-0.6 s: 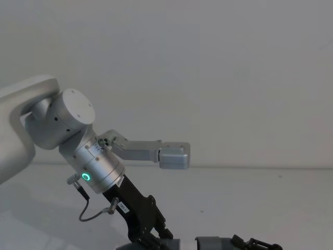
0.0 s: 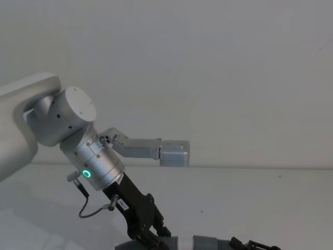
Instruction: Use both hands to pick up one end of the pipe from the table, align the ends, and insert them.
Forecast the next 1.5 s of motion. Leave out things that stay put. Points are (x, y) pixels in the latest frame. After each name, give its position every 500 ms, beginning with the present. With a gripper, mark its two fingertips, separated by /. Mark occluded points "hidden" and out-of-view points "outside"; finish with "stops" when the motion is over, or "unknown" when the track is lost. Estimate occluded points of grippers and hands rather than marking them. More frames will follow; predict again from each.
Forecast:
gray hose with white tip: (154, 245) (154, 244) (158, 246) (161, 248)
gray hose with socket: (217, 245) (210, 245) (209, 247) (209, 248)
left gripper: (165, 247)/(169, 236) (165, 246)/(169, 235) (166, 248)/(171, 239) (166, 249)/(173, 243)
right gripper: (231, 242)/(227, 249) (229, 247)/(224, 249) (230, 248)/(224, 249) (230, 249)/(224, 249)

